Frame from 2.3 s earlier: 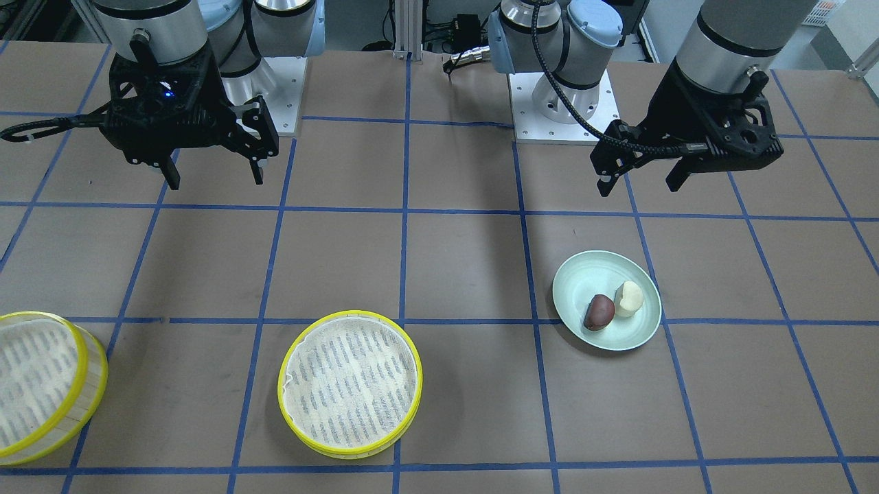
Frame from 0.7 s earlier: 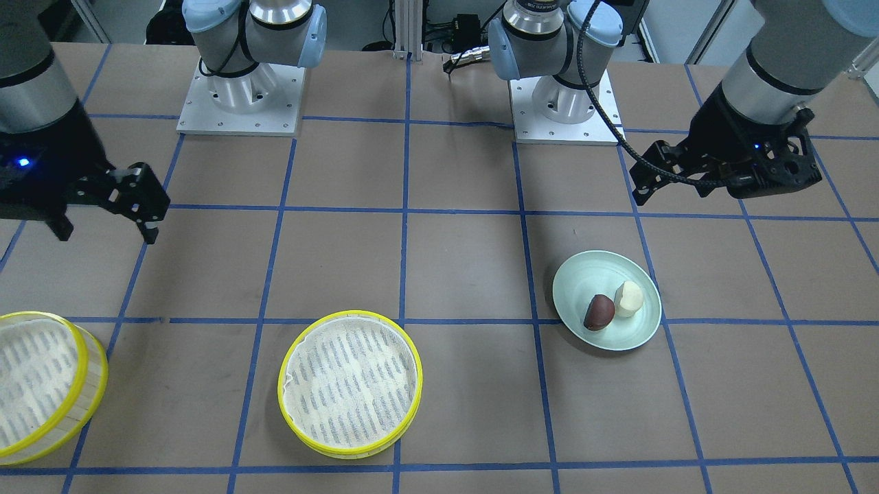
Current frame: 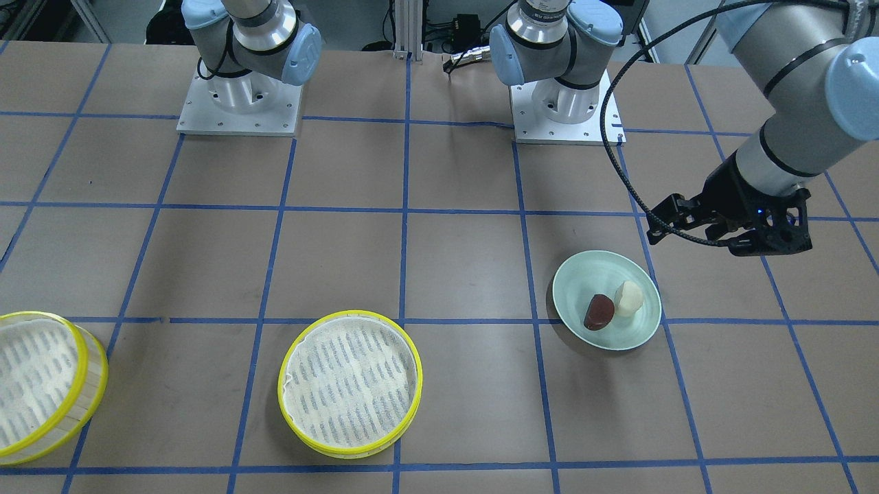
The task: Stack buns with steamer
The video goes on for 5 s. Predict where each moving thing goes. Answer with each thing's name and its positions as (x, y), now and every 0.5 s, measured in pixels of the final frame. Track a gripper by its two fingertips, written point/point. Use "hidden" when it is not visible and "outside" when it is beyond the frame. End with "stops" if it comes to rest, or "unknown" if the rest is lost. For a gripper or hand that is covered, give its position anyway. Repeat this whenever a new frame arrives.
white bun: (629, 298) (629, 298) (629, 298) (629, 298) hidden hidden hidden hidden (488, 360) (451, 368) (408, 379)
yellow-rimmed steamer tray: (27, 387) (27, 387) (27, 387) (27, 387) (27, 387) (27, 387) (24, 383) (18, 379) (12, 375) (15, 378) (20, 381)
robot's left gripper: (704, 237)/(651, 239) (687, 266)/(637, 259) (671, 289)/(627, 277) (660, 295)/(619, 284) (656, 303)/(617, 292) (642, 304)/(620, 298) (654, 314)/(648, 313) (633, 332)/(628, 333) (515, 352)/(511, 353) (424, 363)/(420, 364) (405, 373)/(399, 375)

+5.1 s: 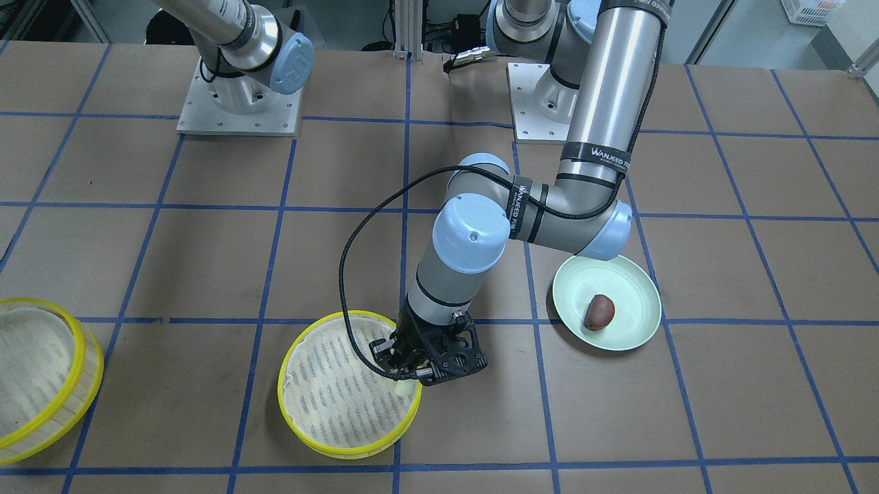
brown bun: (599, 312) (599, 312) (599, 312) (599, 312) (599, 312) (599, 312) (599, 312) (605, 317) (612, 323) (619, 327) (629, 326)
yellow-rimmed steamer tray: (21, 381) (19, 376) (44, 372) (103, 369) (230, 359) (308, 354) (335, 354) (342, 359) (345, 365) stops
robot's left gripper: (405, 373)/(397, 375) (415, 366)/(379, 378) (418, 353)/(366, 369) (514, 350)/(457, 357) (633, 337)/(577, 336) (635, 316)/(585, 303) (624, 315)/(579, 298) (610, 313)/(578, 300) (603, 316)/(593, 312) (623, 324)/(615, 322) (639, 321)/(633, 321)
robot's right gripper: outside outside outside (8, 357)/(1, 356) (162, 346)/(155, 346) (246, 337)/(239, 336) (273, 342)/(267, 342) (276, 352)/(270, 352) (279, 358)/(273, 358) stops

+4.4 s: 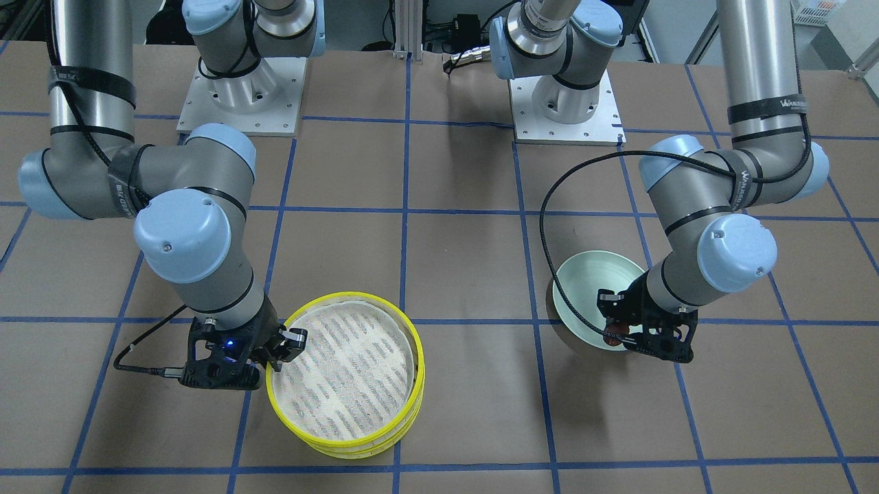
brown bun: (617, 328) (626, 326) (636, 324) (646, 323) (586, 329) (519, 337) (463, 345) (427, 353) (391, 361) (351, 351) (331, 343)
robot's left gripper: (618, 322)/(609, 320) (634, 322)/(628, 322) (649, 319)/(642, 319) (643, 313)/(636, 313) (626, 314)/(619, 315) (528, 320)/(521, 322) (442, 344)/(436, 346) (392, 349)/(386, 352) (393, 347)/(375, 357) (420, 336)/(370, 361) (463, 338)/(413, 364)
robot's right gripper: (280, 362)/(274, 362) (281, 363)/(275, 363) (283, 364)/(276, 364) (295, 362)/(257, 361) (288, 318)/(225, 315) (258, 200)/(187, 194) (247, 152)/(174, 145) (254, 145)/(183, 139) stops

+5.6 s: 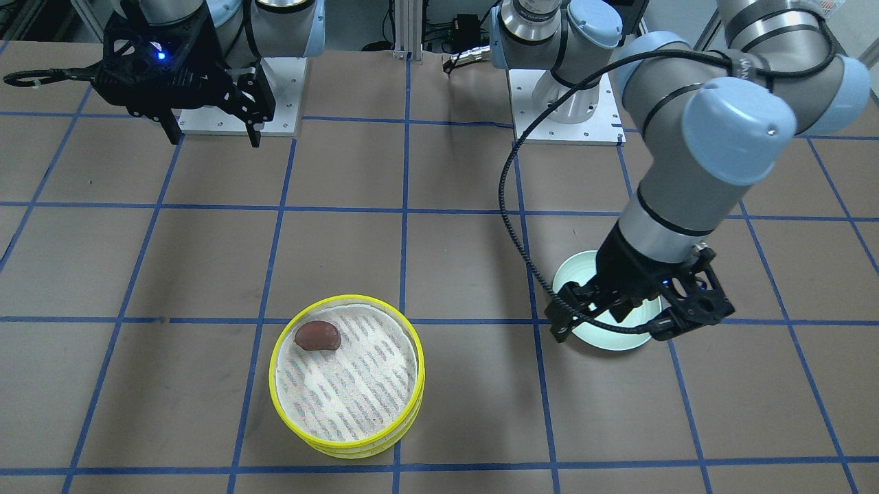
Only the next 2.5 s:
robot's left gripper: (610, 317)/(557, 336) (688, 243)/(625, 255) (681, 198)/(615, 204) (675, 185)/(609, 189) stops

